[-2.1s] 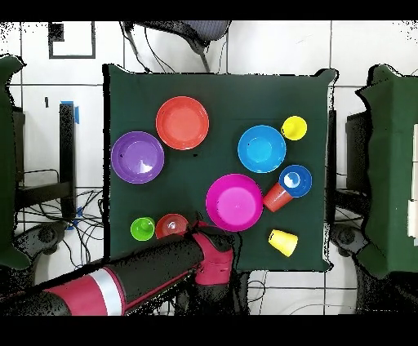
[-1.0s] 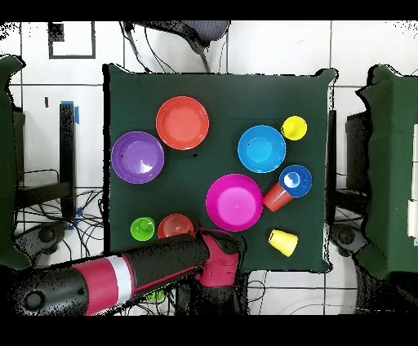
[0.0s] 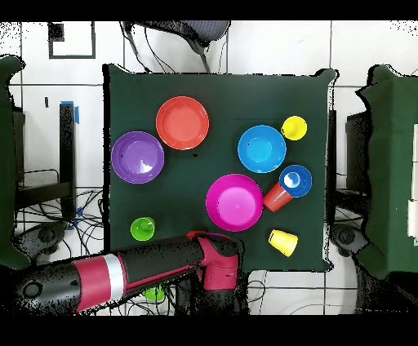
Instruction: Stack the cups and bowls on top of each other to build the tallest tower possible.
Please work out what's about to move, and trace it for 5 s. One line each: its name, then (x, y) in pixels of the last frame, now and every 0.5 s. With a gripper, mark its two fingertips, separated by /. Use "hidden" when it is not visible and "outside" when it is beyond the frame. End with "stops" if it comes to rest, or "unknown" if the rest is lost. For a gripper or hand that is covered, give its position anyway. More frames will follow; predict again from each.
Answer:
gripper: (198, 239)/(203, 230) (198, 240)/(203, 231) (200, 238)/(202, 234) (202, 237)/(203, 234) (201, 237)/(203, 234) (205, 241)/(205, 241) (218, 248)/(218, 248) (225, 252)/(225, 252) (228, 251)/(228, 251) (229, 244)/(229, 244) (227, 226)/(227, 226)

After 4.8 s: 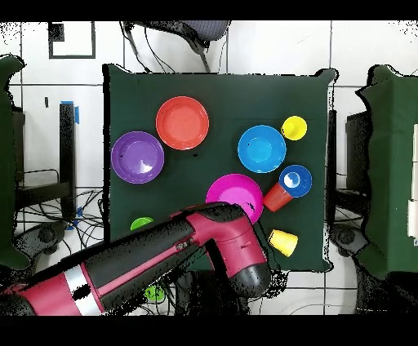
small red bowl: hidden hidden hidden hidden hidden hidden (249, 240) (248, 240) (245, 248) (237, 246) (231, 232)
gripper: (229, 233)/(229, 233) (229, 217)/(229, 217) (237, 209)/(237, 209) (238, 207)/(238, 207) (239, 209)/(239, 209) (245, 218)/(245, 218) (250, 228)/(250, 228) (250, 228)/(250, 228) (246, 236)/(246, 236) (240, 233)/(240, 233) (234, 218)/(234, 218)

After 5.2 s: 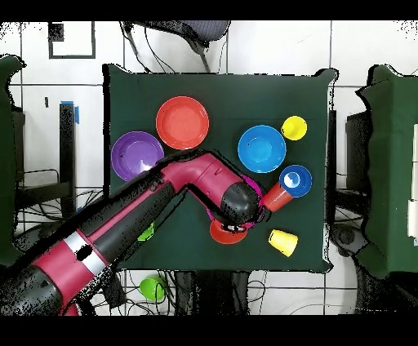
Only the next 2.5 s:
small red bowl: (229, 227) (227, 221) (227, 220) (228, 219) (230, 215) (231, 213)
gripper: (233, 214)/(233, 214) (231, 206)/(231, 206) (231, 206)/(231, 206) (232, 203)/(232, 203) (234, 197)/(234, 197) (236, 195)/(236, 195)

